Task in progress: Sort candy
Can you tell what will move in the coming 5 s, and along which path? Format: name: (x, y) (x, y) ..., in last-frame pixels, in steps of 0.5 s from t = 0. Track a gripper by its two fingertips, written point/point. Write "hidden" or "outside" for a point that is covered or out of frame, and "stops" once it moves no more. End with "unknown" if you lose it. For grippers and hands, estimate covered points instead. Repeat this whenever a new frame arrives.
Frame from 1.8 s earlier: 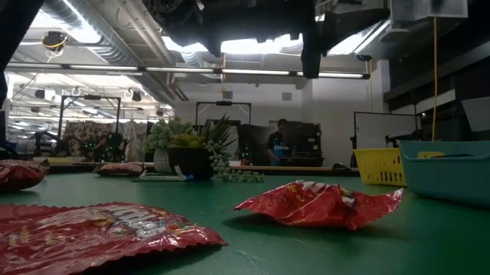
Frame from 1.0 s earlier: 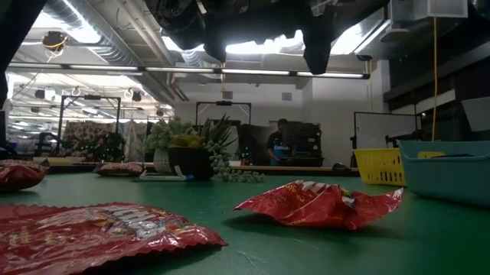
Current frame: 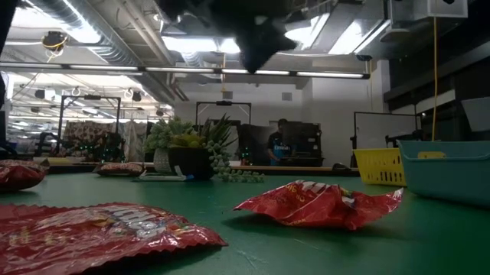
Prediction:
red Skittles packet: (96, 237) (96, 237) (96, 237) (96, 237) (100, 239) (129, 228) (158, 218) (188, 207) (175, 208) (149, 210) (149, 210)
robot's left gripper: (294, 42)/(285, 13) (261, 85)/(246, 65) (105, 128)/(55, 109) (157, 72)/(87, 50) (148, 206)/(57, 220) (135, 221)/(94, 228) (142, 224)/(136, 225) (185, 213)/(157, 223) (192, 190)/(142, 206) (170, 173)/(120, 182) (126, 173)/(31, 183)

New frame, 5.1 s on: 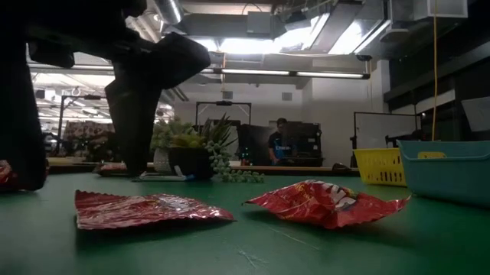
red Skittles packet: (149, 210) (144, 204) (195, 193) (214, 179) (292, 104) (332, 47) (357, 5) hidden hidden hidden hidden
robot's left gripper: (130, 171)/(35, 181) (141, 204)/(59, 228) (180, 206)/(157, 213) (186, 183)/(185, 183) (268, 116)/(268, 116) outside outside (344, 18)/(348, 7) stops

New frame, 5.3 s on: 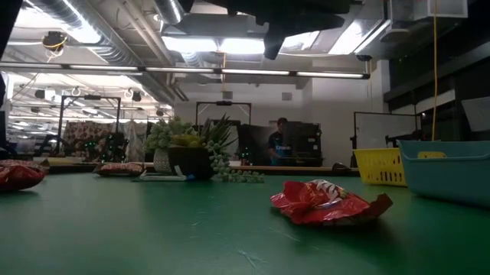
robot's left gripper: (343, 21)/(347, 9) (332, 46)/(335, 37) (321, 64)/(325, 56) (312, 60)/(314, 51) (262, 15)/(262, 8) outside outside outside outside outside (220, 7)/(222, 1)
robot's right gripper: outside outside outside outside outside/(477, 30) (387, 29)/(346, 48) (350, 110)/(276, 108) (355, 137)/(266, 136) (352, 166)/(267, 161) (349, 167)/(260, 157) (346, 181)/(267, 175)

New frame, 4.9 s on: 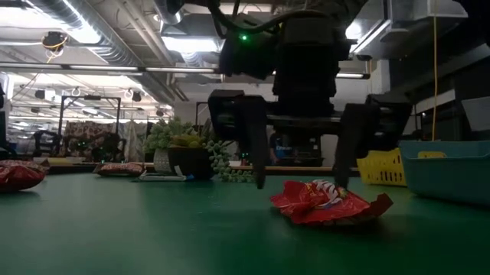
crumpled red Skittles packet: (329, 204) (329, 204) (329, 204) (329, 204) (339, 202) (328, 200) (314, 201) (315, 203) (326, 202) (302, 105) hidden
robot's left gripper: (220, 6)/outside (219, 10)/(221, 4) (220, 9)/(221, 4) (220, 8)/(221, 3) (220, 8)/(221, 2) (220, 8)/(221, 2) (220, 8)/(221, 2) (220, 8)/(221, 2) (219, 8)/(220, 2) outside outside
robot's right gripper: (336, 179)/(257, 171) (364, 184)/(284, 184) (323, 171)/(256, 170) (315, 159)/(246, 157) (305, 187)/(233, 174) (300, 199)/(231, 182) (288, 137)/(223, 130) (348, 182)/(256, 167) (339, 222)/(275, 210) (312, 110)/(291, 111) outside

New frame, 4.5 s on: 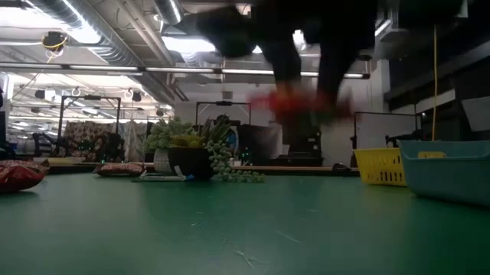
red Skittles packet: (15, 177) (15, 177) (15, 177) (15, 177) (15, 177) (15, 177) (15, 177) (15, 178) (17, 177) (36, 159) (110, 104)
robot's left gripper: outside outside outside outside outside (82, 55)/(62, 31) (43, 144)/(11, 135) (19, 182)/outside (15, 187)/outside (38, 156)/(38, 156) (128, 102)/(128, 102)
robot's right gripper: (312, 110)/(291, 111) outside outside outside outside outside outside outside outside outside outside/(226, 35)

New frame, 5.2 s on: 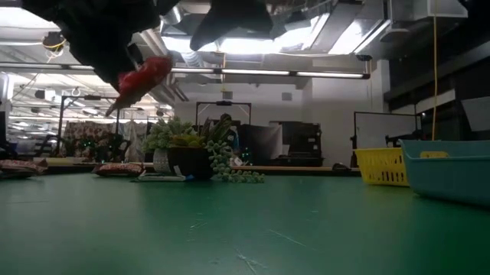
red Skittles packet: (140, 82) (145, 70) (152, 60) (155, 62) (178, 46) (399, 19) hidden hidden hidden hidden hidden
robot's left gripper: (142, 91)/(142, 91) (160, 70)/(160, 70) (165, 63)/(165, 63) (165, 63)/(165, 63) (166, 67)/(160, 57) (167, 68)/(159, 55) (167, 68)/(159, 55) (166, 68)/(158, 54) (163, 70)/(155, 57) (4, 94)/outside outside
robot's right gripper: (162, 1)/(193, 37) outside/(181, 34) (163, 11)/(174, 26) (170, 20)/(171, 21) outside outside outside outside outside outside outside

